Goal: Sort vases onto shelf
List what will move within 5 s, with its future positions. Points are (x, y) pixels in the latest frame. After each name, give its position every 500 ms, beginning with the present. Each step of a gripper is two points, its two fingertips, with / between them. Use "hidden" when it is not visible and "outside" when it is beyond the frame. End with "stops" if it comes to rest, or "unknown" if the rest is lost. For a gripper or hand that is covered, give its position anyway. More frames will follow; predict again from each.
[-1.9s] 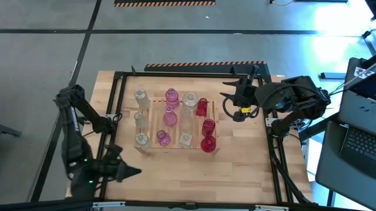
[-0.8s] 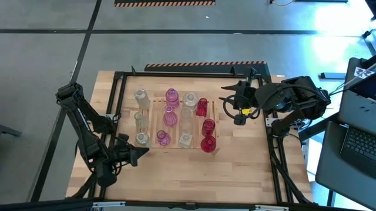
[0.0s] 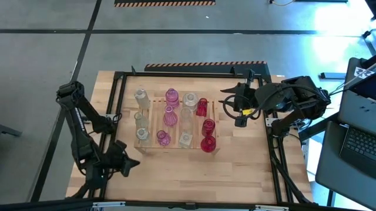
wooden slatted shelf: (177, 125) (177, 125) (177, 125) (179, 124) (185, 120) (192, 114) (200, 109) (200, 109) (200, 109) (200, 108) (205, 108)
tall clear vase: (142, 99) (142, 99) (142, 99) (144, 98) (151, 94) (159, 89) (166, 84) (167, 83) (167, 83) (167, 82) (171, 82)
narrow-necked clear vase: (141, 121) (141, 121) (141, 121) (143, 119) (149, 114) (157, 109) (164, 103) (165, 103) (165, 102) (166, 101) (170, 101)
short round clear vase: (144, 137) (144, 137) (144, 137) (146, 135) (152, 130) (159, 124) (167, 118) (167, 117) (167, 117) (167, 116) (173, 116)
purple ringed vase: (172, 98) (172, 98) (172, 98) (174, 97) (180, 93) (188, 89) (195, 84) (195, 84) (196, 84) (196, 84) (200, 83)
purple teardrop vase: (170, 117) (170, 117) (170, 117) (172, 115) (178, 111) (185, 106) (192, 101) (192, 101) (193, 100) (193, 100) (197, 99)
small purple bulb vase: (163, 138) (163, 138) (163, 138) (165, 137) (171, 132) (178, 127) (186, 121) (186, 121) (186, 121) (186, 120) (190, 119)
wide clear vase: (190, 102) (190, 102) (190, 102) (192, 101) (198, 98) (205, 94) (211, 90) (212, 89) (212, 89) (213, 89) (217, 87)
smooth clear vase: (186, 118) (186, 118) (186, 118) (188, 117) (194, 113) (201, 109) (208, 104) (208, 104) (208, 104) (209, 104) (213, 102)
square clear vase: (186, 140) (186, 140) (186, 140) (187, 139) (192, 134) (199, 129) (206, 124) (206, 124) (206, 124) (206, 124) (212, 122)
square red vase: (202, 107) (202, 107) (202, 107) (204, 107) (209, 103) (216, 99) (223, 95) (223, 95) (223, 95) (223, 94) (228, 93)
cylindrical red vase: (208, 128) (208, 128) (208, 128) (210, 126) (215, 123) (222, 119) (229, 115) (229, 115) (229, 114) (229, 114) (234, 112)
round red vase: (208, 144) (208, 144) (208, 144) (210, 143) (215, 139) (221, 134) (228, 130) (228, 130) (228, 130) (228, 130) (233, 128)
robot's left gripper: (141, 162)/(141, 162) (131, 151)/(131, 151) (133, 150)/(133, 150) (137, 147)/(137, 147) (143, 142)/(143, 142) (152, 135)/(152, 135) (162, 128)/(162, 128) (162, 129)/(162, 129) (154, 135)/(154, 135) (156, 128)/(156, 128) (160, 123)/(160, 123)

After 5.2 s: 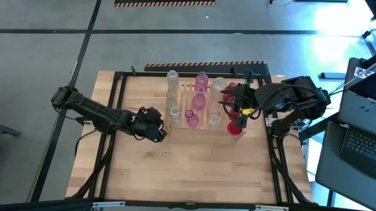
robot's left gripper: (164, 121)/(164, 121) (163, 118)/(163, 118) (159, 117)/(159, 117) (151, 112)/(151, 112) (139, 103)/(139, 103) stops
robot's right gripper: (219, 100)/(221, 94) (219, 101)/(221, 95) (217, 116)/(217, 110) (187, 132)/(187, 121) (181, 116)/(181, 115) (188, 113)/(188, 113) (187, 114)/(187, 114) (191, 113)/(191, 113) (194, 111)/(194, 111) (198, 109)/(198, 109) (199, 104)/(199, 104)

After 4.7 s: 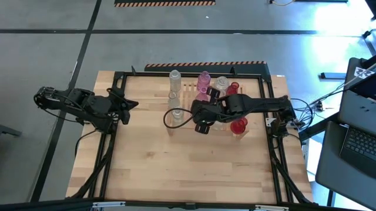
wooden slatted shelf: (209, 107) (209, 107) (209, 107) (209, 107) (209, 107) (209, 107) (209, 102) (210, 100) (210, 99) stops
tall clear vase: (175, 81) (175, 81) (175, 81) (175, 81) (175, 81) (175, 81) (176, 78) (176, 76) (177, 75) stops
narrow-necked clear vase: (173, 101) (173, 101) (173, 101) (173, 101) (173, 101) (173, 101) (174, 97) (175, 95) (176, 94) stops
short round clear vase: (177, 115) (177, 115) (177, 115) (177, 115) (177, 115) (177, 115) (179, 111) (181, 109) (182, 108) stops
purple ringed vase: (203, 81) (203, 81) (203, 81) (203, 81) (203, 81) (203, 81) (204, 78) (204, 75) (205, 75) stops
purple teardrop vase: (201, 98) (201, 98) (201, 98) (201, 98) (201, 98) (201, 98) (202, 94) (203, 92) (204, 91) stops
small purple bulb vase: (196, 115) (196, 115) (196, 115) (196, 115) (196, 115) (196, 115) (197, 110) (198, 107) (199, 106) stops
wide clear vase: (220, 86) (220, 86) (220, 86) (220, 86) (220, 86) (220, 86) (221, 82) (221, 79) (222, 77) stops
smooth clear vase: (217, 101) (217, 101) (217, 101) (217, 101) (217, 101) (217, 101) (218, 97) (218, 93) (219, 92) stops
square clear vase: (217, 121) (217, 121) (217, 121) (217, 121) (217, 121) (217, 120) (217, 115) (218, 111) (219, 110) stops
square red vase: (232, 91) (232, 91) (232, 91) (232, 91) (232, 91) (232, 91) (233, 87) (233, 83) (233, 82) stops
cylindrical red vase: (239, 110) (239, 110) (239, 110) (239, 110) (239, 110) (239, 110) (240, 105) (240, 102) (241, 100) stops
round red vase: (238, 126) (238, 126) (238, 126) (238, 126) (238, 126) (238, 126) (238, 121) (239, 117) (240, 115) stops
robot's left gripper: (139, 104)/(139, 104) (139, 106)/(139, 106) (155, 114)/(155, 114) (161, 102)/(161, 102) (164, 103)/(164, 103) (164, 105)/(164, 105) (164, 106)/(164, 106) (165, 104)/(165, 104) (170, 96)/(170, 96) (171, 90)/(171, 90) (174, 92)/(174, 92)
robot's right gripper: (198, 109)/(198, 108) (199, 104)/(199, 104) (218, 138)/(218, 138) (217, 164)/(217, 164) (197, 153)/(197, 153) (199, 132)/(199, 132) (201, 124)/(201, 124) (203, 121)/(203, 121) stops

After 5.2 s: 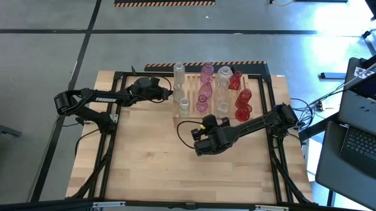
wooden slatted shelf: (212, 97) (213, 93) (214, 89) (215, 89) (216, 90) (218, 88) (220, 86) stops
tall clear vase: (179, 74) (180, 71) (180, 67) (181, 68) (182, 68) (184, 66) (186, 64) stops
narrow-necked clear vase: (178, 93) (180, 90) (180, 86) (181, 86) (183, 87) (184, 85) (186, 82) stops
short round clear vase: (184, 107) (186, 103) (187, 98) (189, 98) (190, 99) (192, 97) (193, 94) stops
purple ringed vase: (207, 73) (207, 70) (207, 66) (208, 66) (209, 66) (211, 64) (213, 62) stops
purple teardrop vase: (206, 89) (207, 86) (207, 81) (208, 81) (210, 81) (211, 80) (213, 77) stops
small purple bulb vase: (201, 104) (203, 101) (204, 96) (205, 96) (207, 96) (208, 94) (210, 91) stops
wide clear vase: (224, 76) (224, 73) (223, 69) (224, 69) (226, 69) (227, 68) (229, 66) stops
smooth clear vase: (222, 90) (222, 87) (222, 83) (223, 83) (225, 83) (227, 81) (228, 79) stops
square clear vase: (222, 109) (223, 105) (223, 100) (225, 100) (226, 100) (228, 98) (230, 96) stops
square red vase: (235, 81) (236, 77) (235, 72) (236, 72) (237, 72) (239, 70) (241, 69) stops
cylindrical red vase: (243, 98) (244, 94) (244, 88) (245, 88) (247, 88) (248, 87) (250, 85) stops
round red vase: (243, 113) (244, 109) (244, 103) (246, 102) (247, 102) (249, 101) (250, 99) stops
robot's left gripper: (175, 92)/(175, 92) (175, 90)/(175, 90) (175, 89)/(175, 89) (175, 90)/(175, 90) (176, 91)/(176, 91) (182, 95)/(182, 95) (181, 99)/(181, 99) (179, 100)/(179, 100) (175, 100)/(175, 100) (171, 86)/(171, 86) (156, 87)/(156, 87)
robot's right gripper: (205, 119)/(205, 119) (207, 115)/(207, 115) (207, 110)/(207, 110) (207, 110)/(207, 110) (207, 110)/(207, 110) (203, 110)/(203, 110) (204, 106)/(204, 106) (204, 104)/(204, 104) (204, 108)/(204, 108) (220, 102)/(220, 102) (246, 101)/(246, 101)

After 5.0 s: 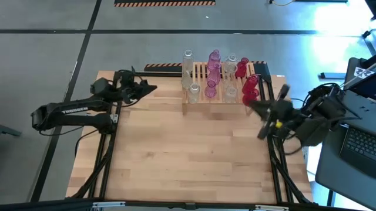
robot's left gripper: (156, 87)/(156, 87) (152, 90)/(152, 90) (140, 88)/(140, 88) (135, 89)/(135, 89) (145, 103)/(145, 103) (145, 104)/(145, 104) (145, 104)/(145, 104) (149, 109)/(149, 109) (173, 103)/(173, 103) (179, 86)/(179, 86) (184, 83)/(184, 83)
robot's right gripper: (246, 101)/(246, 101) (212, 111)/(212, 111) (270, 90)/(270, 90) (275, 91)/(275, 91) (255, 112)/(255, 112) (247, 105)/(247, 105) (250, 98)/(250, 98) (245, 110)/(245, 110) (241, 111)/(241, 111) (238, 113)/(238, 113) (238, 113)/(238, 113)

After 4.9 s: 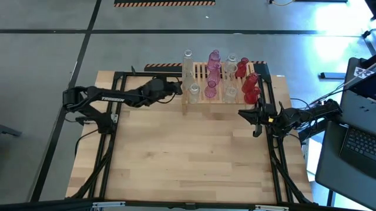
robot's left gripper: (182, 82)/(182, 82) (179, 83)/(179, 83) (173, 104)/(173, 104) (152, 105)/(152, 105) (146, 106)/(146, 106) (150, 117)/(150, 117) stops
robot's right gripper: (238, 113)/(238, 113) (238, 115)/(238, 115) (237, 117)/(237, 117) (244, 113)/(244, 113) (241, 120)/(241, 120) (242, 124)/(242, 124) (243, 126)/(243, 126) stops

